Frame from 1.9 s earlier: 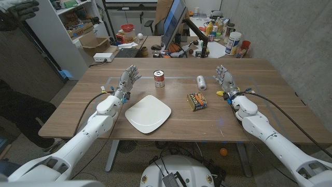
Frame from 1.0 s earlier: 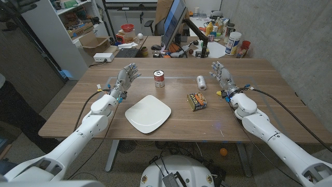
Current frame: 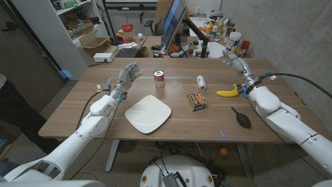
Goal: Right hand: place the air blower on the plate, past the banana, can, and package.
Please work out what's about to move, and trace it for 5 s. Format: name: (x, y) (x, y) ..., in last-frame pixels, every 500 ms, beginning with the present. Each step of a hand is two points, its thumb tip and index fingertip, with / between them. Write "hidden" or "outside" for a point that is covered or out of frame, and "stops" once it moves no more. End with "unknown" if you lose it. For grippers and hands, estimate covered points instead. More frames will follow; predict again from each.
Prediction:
left robot hand: (126, 68)/(133, 63) (126, 67)/(134, 62) (127, 68)/(135, 62) (128, 69)/(136, 63) (129, 69)/(137, 64) (129, 70)/(137, 64) stops
right robot hand: (229, 57)/(226, 50) (234, 56)/(231, 49) (237, 57)/(238, 52) (242, 66)/(246, 57) (247, 75)/(253, 62) (252, 83)/(259, 66) (255, 89)/(264, 71) (254, 95)/(266, 78) (251, 101)/(265, 85) (248, 105)/(262, 90) (245, 109)/(258, 94)

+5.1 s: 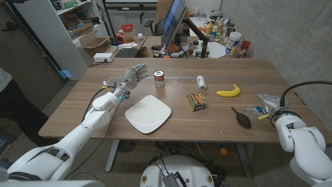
black rubber air blower: (242, 119) (242, 119) (242, 119) (242, 119) (242, 119) (242, 118) (243, 116) (244, 114) (244, 112) (245, 110) (242, 104)
left robot hand: (131, 70)/(140, 64) (131, 70)/(140, 65) (132, 70)/(140, 65) (132, 70)/(141, 65) (132, 70)/(141, 65) (132, 70)/(141, 65) (132, 70)/(140, 65) (131, 70)/(139, 65) (130, 70)/(138, 65) (128, 70)/(137, 64) (125, 69)/(133, 63)
right robot hand: (244, 110)/(257, 95) (237, 113)/(250, 100) (236, 116)/(246, 104) (236, 119)/(245, 106) (237, 122)/(245, 107) (237, 124)/(244, 109) (242, 122)/(245, 110) (244, 119)/(245, 108) (246, 116)/(245, 106) (247, 113)/(244, 103) (245, 107)/(242, 98)

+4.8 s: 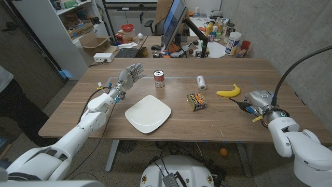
black rubber air blower: (244, 106) (240, 100) (233, 94) (222, 89) (211, 86) (199, 84) (190, 82) (180, 80) (168, 82) (158, 87) (151, 94)
left robot hand: (127, 70)/(135, 64) (121, 68)/(129, 62) (114, 67)/(122, 61) (107, 67)/(115, 61) (103, 68)/(110, 61) (99, 68)/(106, 61) (97, 69)/(104, 62) (95, 70)/(103, 62) (93, 71)/(101, 63) stops
right robot hand: (246, 109)/(244, 100) (243, 103)/(240, 94) (236, 97)/(233, 88) (226, 92)/(223, 84) (215, 89)/(210, 81) (203, 87)/(198, 79) (194, 84)/(188, 77) (184, 82)/(179, 74) (173, 83)/(167, 76) (164, 87)/(158, 80) (158, 93)/(150, 86)

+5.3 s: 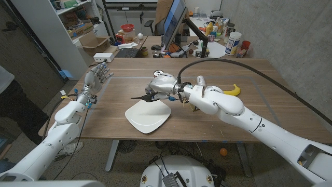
black rubber air blower: (148, 98) (143, 101) (144, 102) (145, 102) (146, 103) (147, 104) (149, 105) (149, 107) stops
right robot hand: (154, 97)/(146, 91) (149, 100)/(142, 95) (149, 101)/(142, 96) (149, 102)/(142, 97) (150, 103)/(143, 98) (151, 105)/(145, 99) (153, 106)/(146, 101) (153, 111)/(146, 102) (153, 115)/(145, 102) (151, 113)/(143, 99) (149, 111)/(141, 96)

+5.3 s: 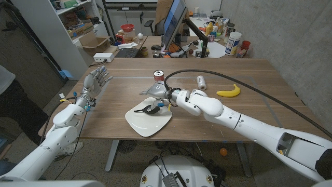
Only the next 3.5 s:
right robot hand: (148, 110)/(140, 94) (146, 107)/(138, 90) (145, 104)/(136, 86) (143, 100)/(133, 81) (140, 95)/(131, 74) (139, 91)/(132, 71) (138, 87)/(133, 67) (138, 84)/(134, 64)

